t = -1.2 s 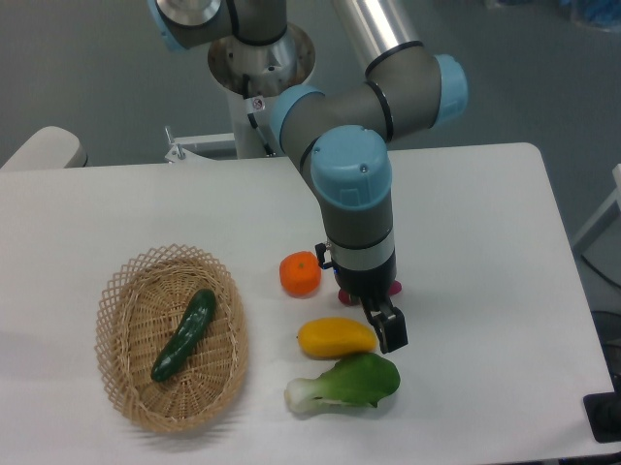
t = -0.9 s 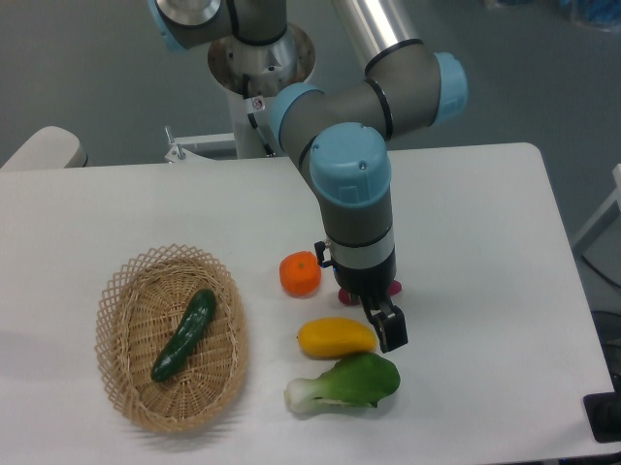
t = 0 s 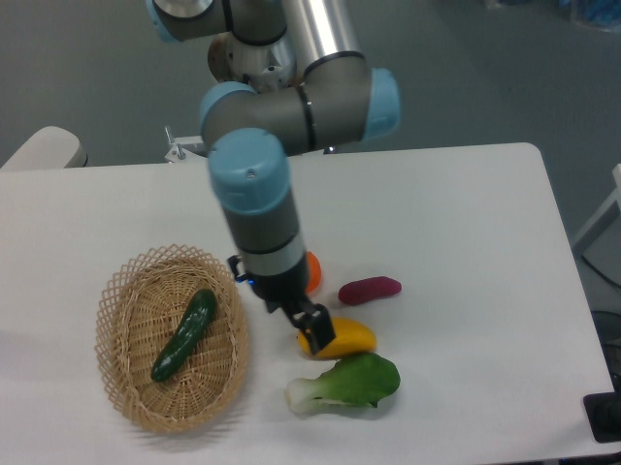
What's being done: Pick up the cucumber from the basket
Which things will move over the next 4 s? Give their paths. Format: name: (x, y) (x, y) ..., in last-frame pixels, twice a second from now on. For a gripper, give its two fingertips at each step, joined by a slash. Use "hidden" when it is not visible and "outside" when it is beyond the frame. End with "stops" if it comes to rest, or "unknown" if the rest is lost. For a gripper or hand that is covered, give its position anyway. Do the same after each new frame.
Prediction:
green cucumber: (184, 335) (184, 335) (184, 335) (184, 335) (184, 335) (187, 335) (193, 335) (199, 334) (202, 334)
gripper: (319, 348)/(278, 310) (242, 335)/(197, 307) (221, 332)/(172, 314) (213, 347)/(166, 328) (206, 348)/(162, 327) (206, 348)/(164, 326) (197, 347)/(177, 336) (194, 346)/(179, 336) (241, 350)/(227, 336)

